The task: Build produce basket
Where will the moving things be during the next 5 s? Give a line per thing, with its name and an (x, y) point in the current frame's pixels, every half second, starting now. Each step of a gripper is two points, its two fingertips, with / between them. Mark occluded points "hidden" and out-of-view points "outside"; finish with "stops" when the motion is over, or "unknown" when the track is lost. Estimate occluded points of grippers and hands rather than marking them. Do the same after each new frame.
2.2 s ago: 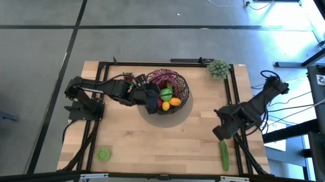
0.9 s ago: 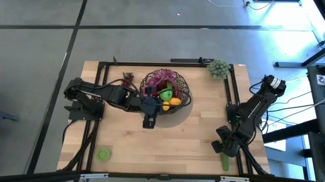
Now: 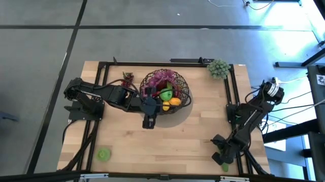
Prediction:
green cucumber: (224, 155) (224, 155) (224, 155) (224, 155) (224, 155) (224, 155) (224, 155) (222, 154) (216, 141) (210, 129) (200, 111)
robot's right gripper: (218, 160)/(226, 151) (216, 159)/(224, 150) (216, 158)/(224, 150) (215, 158)/(224, 150) (214, 156)/(225, 150) (214, 156)/(225, 151) (215, 155)/(225, 151) (217, 153)/(221, 152) (214, 153)/(217, 152) (207, 142)/(210, 140) (194, 110)/(197, 107)

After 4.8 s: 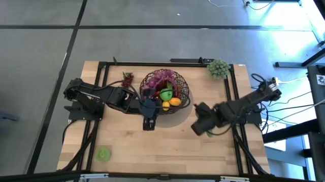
green cucumber: (206, 122) (193, 101) (181, 84) (181, 86) (180, 87) stops
robot's left gripper: (162, 108)/(162, 113) (161, 108)/(161, 113) (157, 97)/(158, 102) (155, 92)/(157, 96) (155, 91)/(157, 96) (155, 92)/(157, 96) (140, 95)/(142, 99) (128, 116)/(130, 120) (109, 138)/(110, 143) (100, 154)/(102, 158) (100, 157)/(102, 160)
robot's right gripper: (201, 124)/(204, 121) (185, 88)/(189, 85) (177, 82)/(180, 80) (177, 84)/(180, 83) (179, 86)/(183, 85) (179, 80)/(184, 78) (176, 82)/(180, 77) (180, 111)/(178, 104) (184, 122)/(181, 114) (188, 130)/(184, 123) (189, 131)/(184, 123)

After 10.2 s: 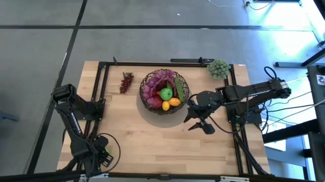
light green pear: (103, 153) (103, 153) (103, 153) (101, 153) (108, 147) (123, 138) (144, 117) (160, 108) (164, 107) stops
robot's left gripper: (99, 153)/(104, 157) (99, 153)/(105, 157) (99, 154)/(104, 157) (99, 154)/(104, 157) (104, 151)/(108, 154) (120, 136)/(124, 139) (139, 115)/(143, 119) (159, 101)/(163, 105) stops
robot's right gripper: (188, 131)/(184, 123) (188, 131)/(184, 123) (188, 131)/(184, 123) (188, 131)/(184, 123) (188, 130)/(183, 123) (184, 119)/(182, 111) (186, 103)/(186, 94) (187, 95)/(188, 87) stops

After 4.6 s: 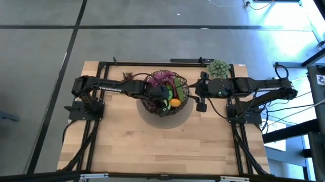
robot's left gripper: (162, 102)/(165, 107) (162, 103)/(165, 107) (161, 103)/(165, 107) (159, 100)/(164, 106) (162, 90)/(167, 97) (142, 78)/(149, 83) (132, 69)/(140, 73) (122, 72)/(129, 75) (122, 76)/(129, 78) (125, 80)/(131, 82) (124, 81)/(130, 83)
robot's right gripper: (187, 95)/(188, 87) (187, 95)/(188, 87) (187, 95)/(188, 87) (186, 95)/(188, 87) (187, 95)/(188, 87) (187, 95)/(188, 87) (186, 95)/(188, 87) (186, 95)/(187, 87) (186, 94)/(187, 85) (186, 88)/(187, 80) (186, 88)/(188, 80)

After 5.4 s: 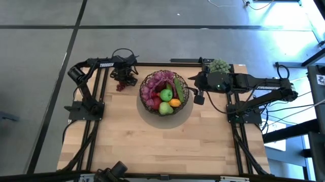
dark red grape bunch: (124, 82) (124, 82) (124, 81) (125, 73) (132, 59) (143, 58) (154, 76) (158, 80) (162, 85) (165, 88) (166, 88)
robot's left gripper: (123, 83)/(129, 85) (123, 83)/(128, 85) (124, 84)/(126, 84) (126, 77)/(126, 77) (126, 59)/(126, 59) (143, 58)/(143, 58) (153, 82)/(153, 82) (164, 93)/(164, 93) (164, 94)/(164, 94) (163, 91)/(163, 91) (162, 90)/(164, 92)

